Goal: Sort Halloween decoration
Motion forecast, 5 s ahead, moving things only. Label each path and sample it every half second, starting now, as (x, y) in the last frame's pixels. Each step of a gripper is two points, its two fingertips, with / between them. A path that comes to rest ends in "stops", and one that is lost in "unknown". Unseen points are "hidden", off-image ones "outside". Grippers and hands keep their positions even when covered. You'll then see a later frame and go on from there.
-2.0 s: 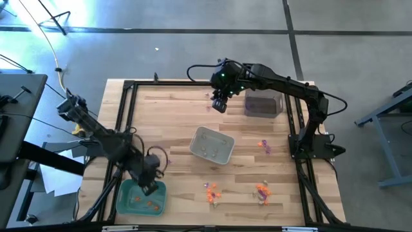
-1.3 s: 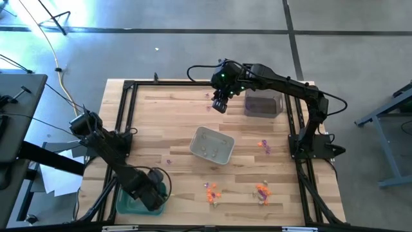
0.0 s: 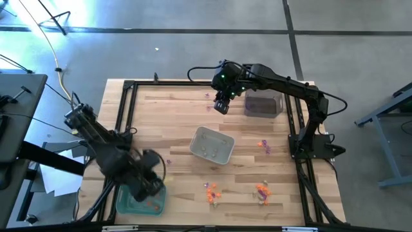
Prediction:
robot's left gripper: (153, 170)/(156, 173) (160, 116)/(162, 119) (150, 92)/(152, 95) (143, 72)/(146, 75) (145, 67)/(148, 70) (147, 68)/(150, 71) (144, 72)/(146, 74) (161, 87)/(163, 90) (182, 81)/(183, 85) (191, 75)/(192, 78) (195, 77)/(196, 80)
robot's right gripper: (215, 102)/(217, 98) (212, 104)/(215, 100) (217, 99)/(218, 94) (217, 98)/(217, 94) (217, 100)/(217, 96) (217, 100)/(218, 98) (220, 97)/(220, 97) (211, 87)/(211, 87) (197, 88)/(197, 88) (197, 82)/(197, 82) (195, 83)/(195, 83)

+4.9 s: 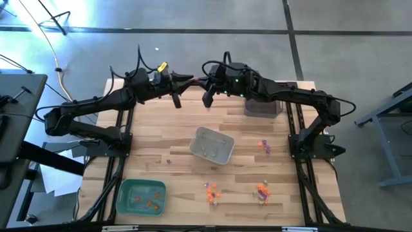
translucent purple container: (263, 103) (263, 103) (263, 103) (263, 103) (263, 103) (263, 103) (263, 103) (263, 103) (263, 103) (263, 103) (268, 112)
small orange decoration: (196, 80) (194, 82) (194, 84) (194, 86) (194, 87) (188, 82) (177, 102) (180, 135) (173, 188) hidden hidden
robot's left gripper: (194, 76)/(195, 79) (195, 77)/(196, 80) (197, 83)/(197, 83) (197, 83)/(197, 83) (197, 84)/(197, 84) (189, 77)/(189, 77) (176, 100)/(176, 100) (181, 133)/(181, 133) (174, 187)/(174, 187) (141, 201)/(141, 201) (144, 197)/(144, 197)
robot's right gripper: (195, 82)/(195, 82) (193, 87)/(193, 87) (194, 87)/(194, 87) (194, 88)/(195, 87) (193, 90)/(196, 84) (200, 90)/(204, 84) (209, 84)/(213, 79) (223, 93)/(227, 89) (230, 113)/(233, 109) (238, 124)/(241, 120) (235, 125)/(239, 121)

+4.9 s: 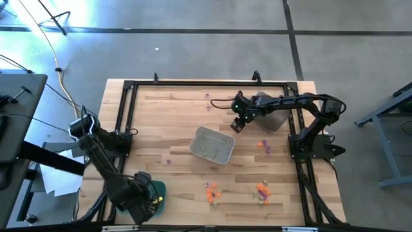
robot's left gripper: (144, 197)/(144, 197) (145, 197)/(145, 197) (144, 190)/(148, 192) (157, 177)/(161, 179) (167, 158)/(171, 161) (165, 134)/(168, 138) (153, 111)/(156, 115) (144, 98)/(147, 102) (133, 82)/(137, 86) (130, 77)/(134, 81) (128, 77)/(132, 81)
robot's right gripper: (235, 124)/(239, 121) (234, 124)/(237, 120) (241, 115)/(244, 111) (257, 116)/(262, 112) (268, 115)/(270, 114) (277, 117)/(277, 117) (279, 118)/(279, 118) (283, 114)/(283, 114) (279, 103)/(279, 103) (275, 98)/(275, 98) (268, 93)/(268, 93)

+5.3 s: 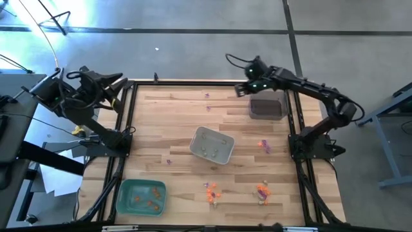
robot's right gripper: (239, 90)/(239, 90) (213, 102)/(214, 102) (206, 104)/(209, 100) (208, 109)/(212, 104) (209, 108)/(213, 104) (213, 111)/(214, 105) (212, 111)/(209, 104) (209, 110)/(207, 103) (207, 108)/(209, 102) (209, 106)/(211, 103) (211, 106)/(213, 104)

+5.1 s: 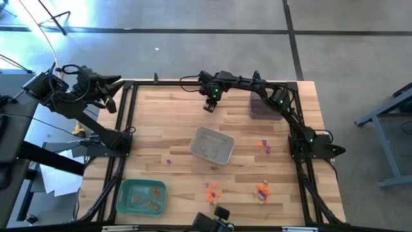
robot's left gripper: (123, 77)/(126, 81) (123, 77)/(126, 81) (123, 79)/(126, 83) (124, 80)/(127, 84) (124, 81)/(127, 85) (126, 82)/(129, 86) (127, 82)/(130, 85) (127, 81)/(130, 85) (129, 83)/(132, 86) stops

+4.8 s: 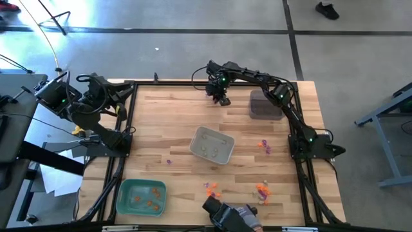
small purple decoration: (216, 101) (215, 102) (199, 103) (171, 106) stops
robot's right gripper: (215, 105)/(214, 103) (215, 105)/(215, 105) (216, 105)/(216, 105) (214, 102)/(213, 102) (213, 102)/(213, 102) (210, 102)/(210, 102) (209, 103)/(209, 100) (204, 95)/(204, 91) (205, 95)/(205, 92) (208, 96)/(208, 93) (208, 98)/(208, 95)

